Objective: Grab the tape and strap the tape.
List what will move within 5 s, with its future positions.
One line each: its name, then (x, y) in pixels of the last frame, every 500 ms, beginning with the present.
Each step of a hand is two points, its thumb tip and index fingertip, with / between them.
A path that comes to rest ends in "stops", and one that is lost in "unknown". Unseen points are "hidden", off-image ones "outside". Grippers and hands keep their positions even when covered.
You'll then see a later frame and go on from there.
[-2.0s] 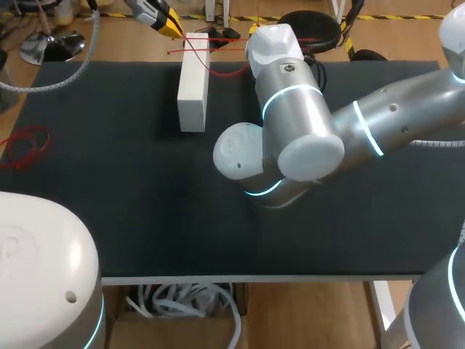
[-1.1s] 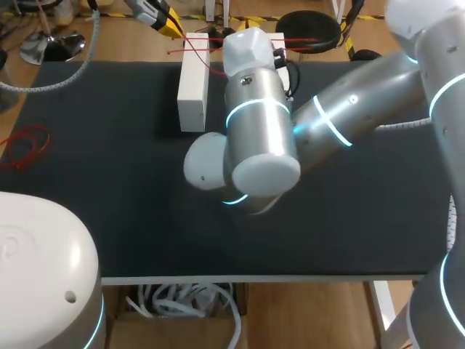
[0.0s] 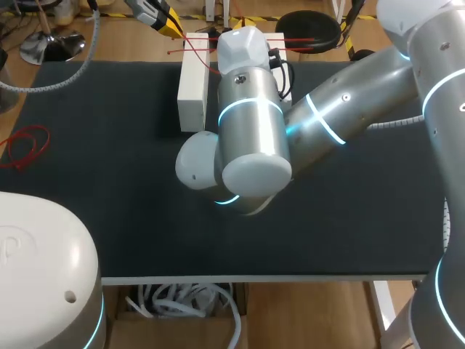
red wire tie: (224, 44) (224, 44) (225, 42) (225, 36) (226, 30) (226, 28) (225, 25) (226, 23) stops
robot's right gripper: (245, 25) (245, 25) (256, 23) (249, 18) (243, 12) (233, 10) (239, 4) (236, 3) (240, 1) stops

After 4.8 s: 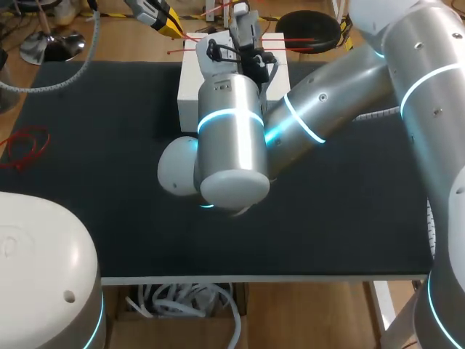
red wire tie: (228, 22) (228, 20) (227, 20) (224, 22) (220, 25) (218, 26) stops
robot's right gripper: outside outside outside (228, 5) (217, 4) (209, 6) stops

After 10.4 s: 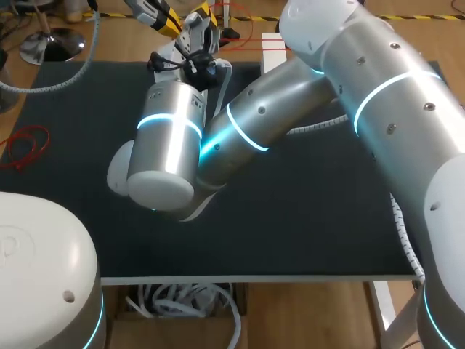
red wire tie: (216, 28) (214, 29) (213, 31) (212, 32) (212, 33) (211, 32) (211, 33) (211, 33) (211, 33) (211, 33) (189, 50)
robot's left gripper: (177, 29) (177, 29) (177, 29) (177, 29) (177, 29) (177, 29) (177, 29) (177, 29) (177, 29) (177, 29) (153, 41)
robot's right gripper: (206, 9) (202, 14) (199, 17) (197, 18) (195, 20) (194, 20) (195, 17) (192, 22) stops

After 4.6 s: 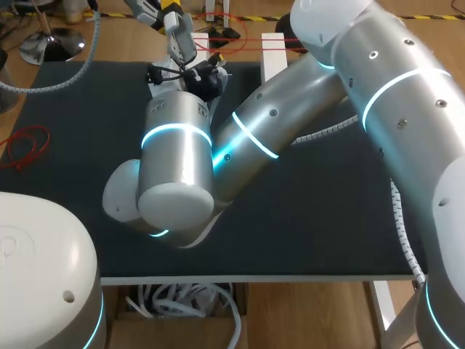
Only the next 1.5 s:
red wire tie: (211, 33) (184, 55) (113, 77) (93, 85)
white handheld controller: hidden (422, 227) (364, 246) (349, 247)
human hand: outside (430, 214)/(410, 236) (373, 230)/(349, 255) (357, 230)/(334, 256)
robot's left gripper: (177, 29) (143, 45) (75, 64) (56, 68)

